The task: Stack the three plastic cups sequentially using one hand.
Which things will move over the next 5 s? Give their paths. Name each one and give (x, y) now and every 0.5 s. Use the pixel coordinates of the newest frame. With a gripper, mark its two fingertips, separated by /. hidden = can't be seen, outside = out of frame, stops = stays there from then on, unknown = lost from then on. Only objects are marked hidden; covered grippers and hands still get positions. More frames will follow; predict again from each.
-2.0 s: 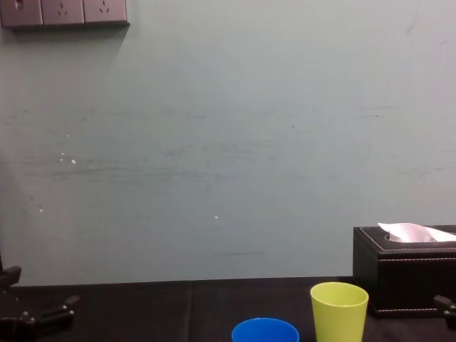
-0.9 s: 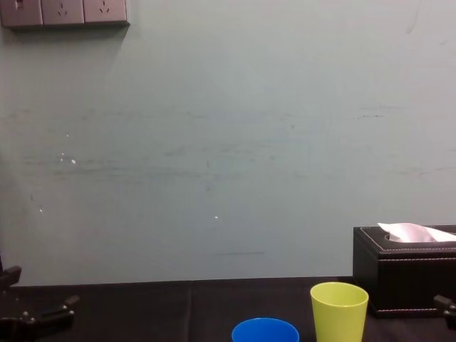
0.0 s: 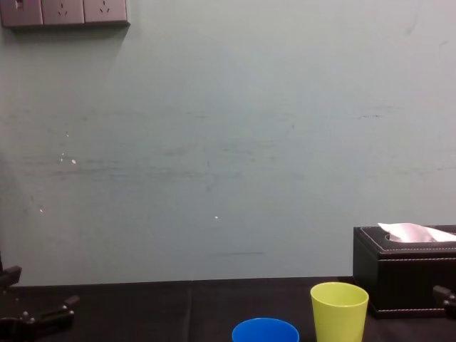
right gripper: (435, 291)/(455, 269) (453, 271)/(455, 248) outside outside outside outside outside outside outside outside outside

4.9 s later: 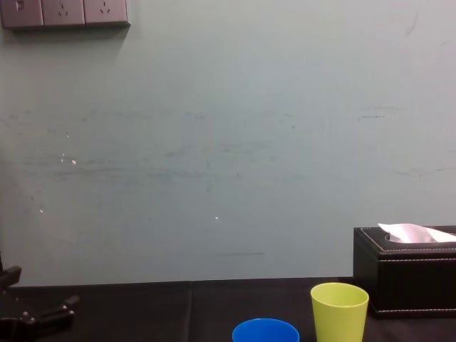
purple plastic cup: hidden hidden hidden hidden hidden hidden (392, 257) (373, 242) (361, 252) (353, 250) (347, 258)
right gripper: outside outside outside outside outside outside (373, 248)/(406, 229) (353, 233)/(385, 216) (342, 244)/(372, 227) (333, 242)/(363, 225) (327, 251)/(357, 233)

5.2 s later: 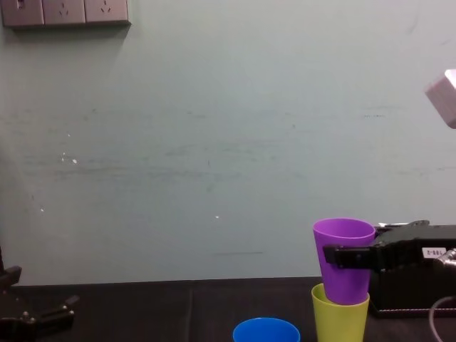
purple plastic cup: (345, 261) (343, 271) (342, 285) (341, 298) (339, 311) stops
right gripper: (325, 254)/(354, 236) (324, 264)/(353, 245) (323, 266)/(358, 243) (321, 267)/(363, 242) (320, 269)/(368, 240) (335, 294)/(377, 272) (350, 318)/(386, 303) (365, 341)/(395, 335) outside (296, 341)/(320, 340) (279, 341)/(307, 337)

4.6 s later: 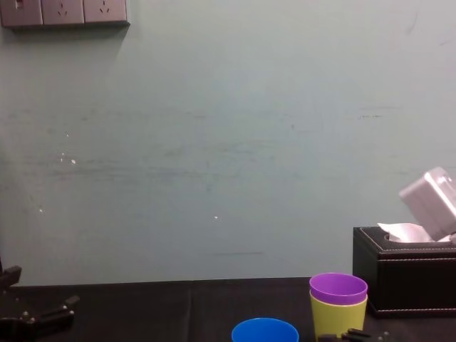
blue plastic cup: (265, 336) (265, 336) (265, 336) (265, 336) (266, 336) (269, 334) (280, 319) (304, 267) (329, 233) (341, 234) (344, 244)
right gripper: (296, 341)/(320, 340) (274, 341)/(304, 337) (253, 341)/(289, 333) (248, 341)/(277, 335) (249, 341)/(276, 338) (250, 341)/(279, 335) (259, 328)/(292, 306) (284, 260)/(317, 239) (308, 225)/(340, 208) (320, 226)/(352, 210) (322, 235)/(354, 219)

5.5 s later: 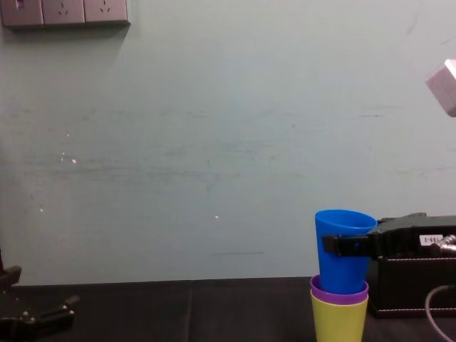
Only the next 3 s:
blue plastic cup: (345, 253) (344, 264) (341, 288) (340, 304) stops
right gripper: (323, 243)/(355, 227) (322, 254)/(354, 237) (320, 256)/(360, 235) (324, 256)/(370, 232) (338, 254)/(383, 233) (386, 267)/(424, 246) (430, 293)/(455, 269)

